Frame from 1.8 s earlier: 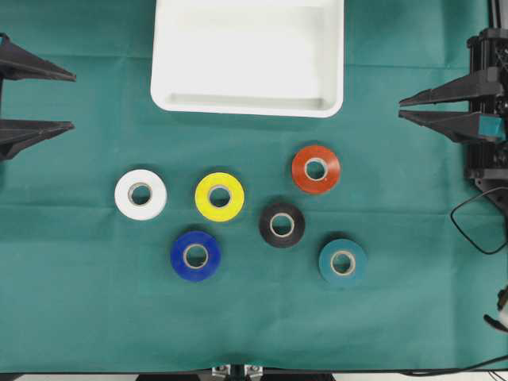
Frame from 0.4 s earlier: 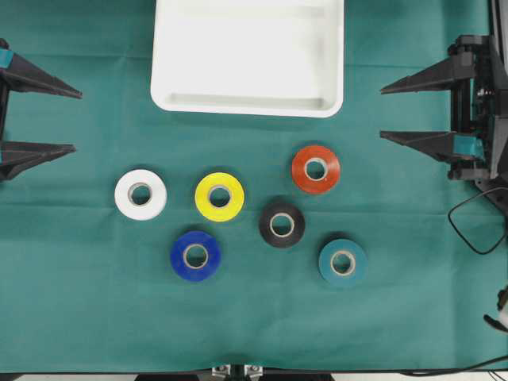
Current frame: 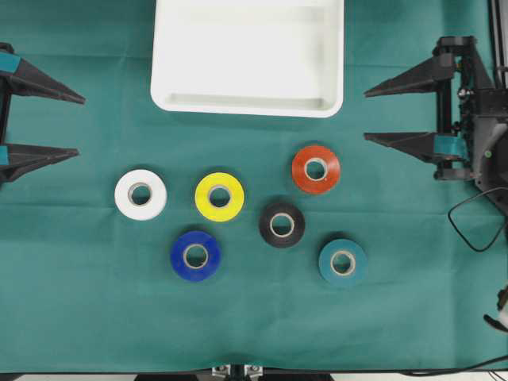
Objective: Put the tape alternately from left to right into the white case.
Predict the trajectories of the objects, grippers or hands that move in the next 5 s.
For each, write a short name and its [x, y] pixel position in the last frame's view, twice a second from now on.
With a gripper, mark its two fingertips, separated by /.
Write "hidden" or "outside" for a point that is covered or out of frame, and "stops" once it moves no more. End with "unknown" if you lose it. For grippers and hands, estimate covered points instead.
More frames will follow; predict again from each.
robot's left gripper: [82, 103]/[75, 153] [127, 112]/[124, 156] [154, 123]/[153, 165] [168, 128]/[167, 168] stops
robot's right gripper: [372, 140]/[370, 89] [338, 138]/[340, 90] [320, 145]/[322, 102] [306, 151]/[310, 109] [303, 151]/[307, 109] [303, 156]/[307, 115] [304, 164]/[306, 123] [309, 166]/[313, 126] [297, 192]/[300, 153] [286, 214]/[289, 176] [281, 223]/[284, 186]

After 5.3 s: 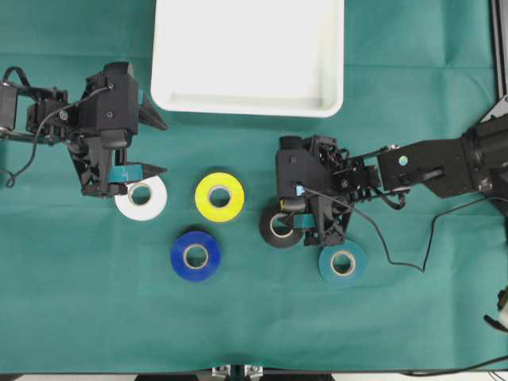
black tape roll: [282, 225] [282, 223] [284, 217] [288, 186] [295, 118] [303, 57] [304, 34] [302, 30] [300, 25] stops
robot's right gripper: [278, 224]/[281, 187] [276, 222]/[279, 192] [276, 214]/[277, 200] [281, 183]/[283, 168] [291, 107]/[296, 93] [308, 44]/[316, 32] [299, 12]/[307, 1] [302, 6]/outside [296, 14]/outside [296, 14]/outside [294, 56]/[310, 23]

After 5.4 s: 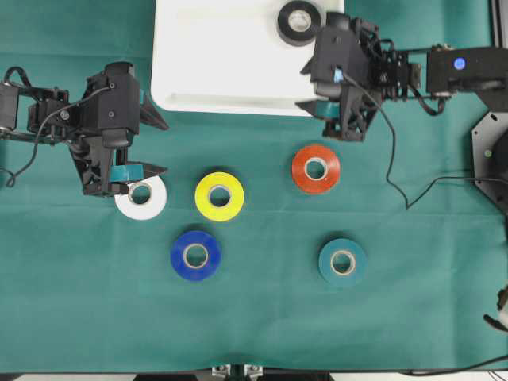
white tape roll: [141, 194] [141, 194] [141, 194] [141, 194] [141, 194] [141, 194] [135, 196] [138, 194] [149, 173] [164, 117] [175, 64]
robot's left gripper: [167, 131]/[166, 170] [167, 134]/[166, 173] [167, 146]/[166, 184] [156, 161]/[156, 198] [143, 164]/[144, 199] [140, 168]/[141, 196] [136, 180]/[136, 183] [145, 176]/[145, 180] [150, 160]/[150, 164] [170, 94]/[170, 99] [181, 41]/[181, 46]
robot's right gripper: [297, 108]/[306, 71] [300, 144]/[305, 106] [298, 146]/[301, 108] [298, 149]/[301, 111] stops

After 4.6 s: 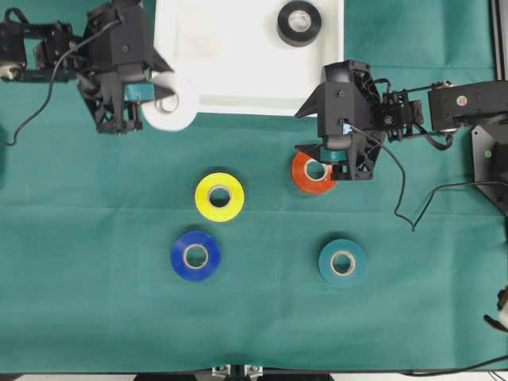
white tape roll: [168, 102] [181, 58] [214, 41] [233, 26] [242, 23] stops
robot's left gripper: [173, 82]/[174, 86] [182, 31]/[182, 36] [220, 28]/[221, 32] [237, 3]/[238, 8] [245, 4]/[246, 9] outside/[252, 32] outside/[243, 41] [220, 44]/[222, 102] [211, 102]/[206, 160] [205, 117]/[199, 174] [204, 117]/[199, 174]
robot's right gripper: [297, 151]/[300, 113] [297, 151]/[300, 113] [297, 151]/[300, 113] [297, 151]/[300, 113] [298, 152]/[301, 114] [298, 152]/[301, 114] [298, 152]/[301, 114] [298, 153]/[301, 115] [298, 153]/[301, 115] [298, 153]/[301, 115] [297, 175]/[298, 137]

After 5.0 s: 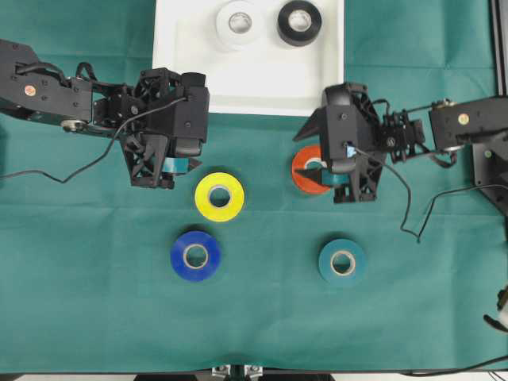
teal tape roll: [343, 263] [343, 263] [343, 263] [343, 263] [342, 262] [337, 263] [320, 236] [290, 172] [271, 112] [259, 77] [253, 63]
robot's left gripper: [205, 117]/[199, 174] [204, 117]/[199, 175] [210, 121]/[205, 178] [212, 123]/[207, 180] [212, 123]/[207, 180] [212, 124]/[207, 181] [213, 128]/[206, 185] [211, 133]/[204, 190] [211, 141]/[202, 198] stops
robot's right gripper: [297, 176]/[298, 137] [311, 228]/[307, 189] [336, 259]/[331, 220] [340, 265]/[335, 228] [337, 266]/[332, 230] [329, 258]/[327, 244] [321, 244]/[319, 228] [286, 164]/[288, 148] [267, 99]/[271, 84] [257, 65]/[262, 52] [251, 51]/[256, 38]

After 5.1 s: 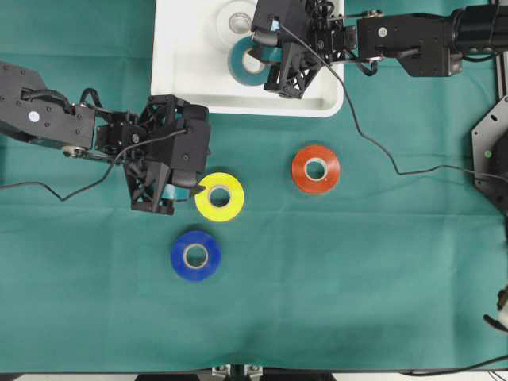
teal tape roll: [252, 61] [250, 65] [247, 69] stops
robot's left gripper: [212, 143]/[202, 200] [212, 143]/[202, 200] [212, 143]/[202, 200] [212, 143]/[202, 200] [212, 143]/[202, 200] [212, 143]/[202, 200] [212, 144]/[202, 201] [218, 153]/[207, 210] [226, 161]/[215, 215] [227, 157]/[217, 210] [228, 163]/[222, 199]
robot's right gripper: [251, 51]/[256, 38] [244, 66]/[260, 26] [245, 64]/[259, 27] [245, 66]/[259, 29] [264, 101]/[274, 61] [287, 156]/[289, 114] [294, 175]/[294, 133] stops

